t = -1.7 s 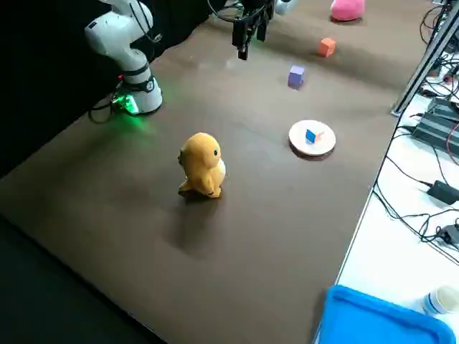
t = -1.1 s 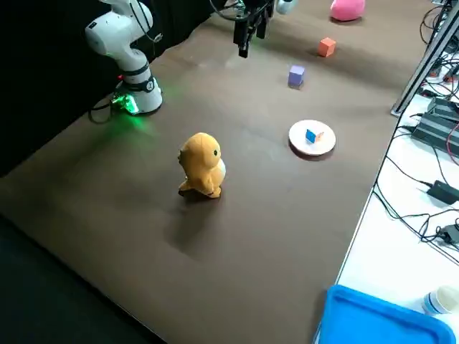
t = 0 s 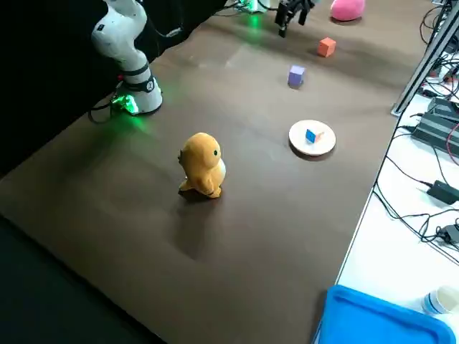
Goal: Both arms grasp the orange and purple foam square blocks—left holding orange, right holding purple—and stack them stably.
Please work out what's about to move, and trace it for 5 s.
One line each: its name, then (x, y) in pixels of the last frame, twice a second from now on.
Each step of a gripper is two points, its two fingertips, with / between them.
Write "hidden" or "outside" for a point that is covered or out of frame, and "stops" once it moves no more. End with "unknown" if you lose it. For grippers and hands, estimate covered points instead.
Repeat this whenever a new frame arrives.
purple foam block: (296, 76) (296, 76) (296, 76) (296, 76) (296, 76) (296, 76) (296, 76) (295, 75) (294, 74) (298, 72) (301, 66)
left gripper: (282, 37)/(302, 24) (286, 45)/(307, 39) (290, 53)/(313, 54) (291, 56)/(313, 59) (290, 59)/(311, 64) (285, 65)/(305, 70) (285, 66)/(304, 72) (286, 69)/(303, 73) (287, 71)/(301, 74) (292, 68)/(305, 72) (296, 62)/(309, 66)
right gripper: outside outside outside outside (338, 9)/(350, 14) (325, 15)/(341, 25) (321, 20)/(334, 31) (319, 25)/(334, 34) (319, 29)/(334, 38) (317, 34)/(333, 41) (316, 37)/(333, 45)

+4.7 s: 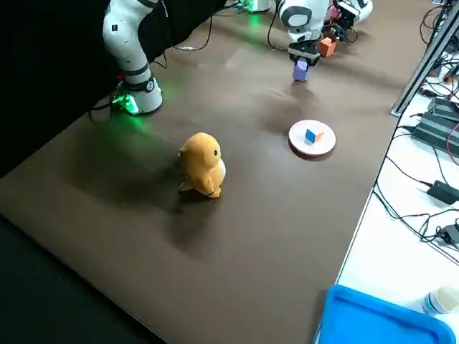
purple foam block: (301, 70) (302, 62) (304, 53) (305, 46) stops
orange foam block: (327, 47) (327, 47) (327, 47) (327, 47) (327, 47) (327, 47) (327, 47) (326, 47) (324, 47) (328, 50) (321, 56)
left gripper: (295, 67)/(308, 71) (297, 57)/(309, 62) (298, 48)/(311, 53) (300, 41)/(313, 45) stops
right gripper: (316, 36)/(333, 43) (317, 39)/(333, 47) (317, 41)/(334, 50) (317, 44)/(334, 53) (317, 45)/(335, 54) (317, 45)/(335, 55) (318, 46)/(334, 55) (320, 47)/(332, 54) (319, 46)/(330, 52) (322, 49)/(333, 56) (316, 54)/(327, 62)

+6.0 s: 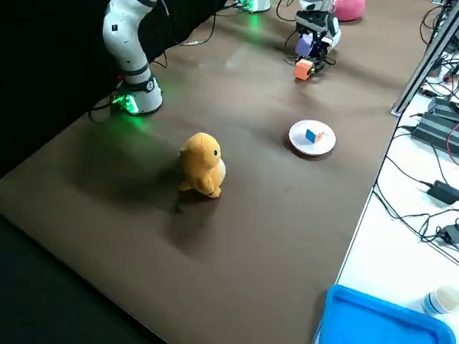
purple foam block: (305, 45) (306, 48) (305, 52) (303, 55) (303, 58) (302, 60) stops
left gripper: (300, 40)/(313, 44) (301, 43)/(314, 47) (299, 47)/(313, 52) (298, 50)/(311, 55) (297, 53)/(310, 58) (296, 56)/(309, 61) stops

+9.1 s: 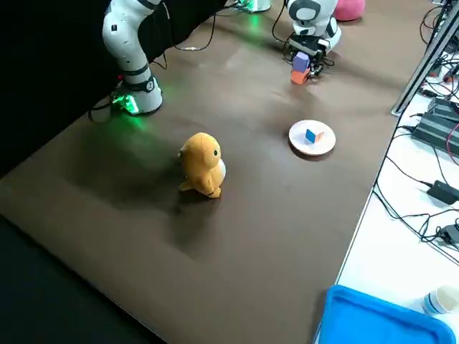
left gripper: (290, 59)/(311, 67) (290, 59)/(311, 66) (290, 58)/(311, 66) (290, 55)/(312, 63) (291, 52)/(312, 60) (293, 44)/(315, 50) (296, 28)/(320, 33) (299, 14)/(324, 17) (289, 23)/(314, 17) (279, 30)/(302, 18) (268, 35)/(288, 21)
right gripper: (291, 68)/(310, 79) (292, 68)/(311, 79) (292, 67)/(312, 79) (295, 66)/(314, 77) (297, 64)/(317, 75) (305, 60)/(324, 69) (319, 51)/(338, 58) (332, 41)/(351, 47) (336, 19)/(351, 31) (339, 6)/(351, 23) outside

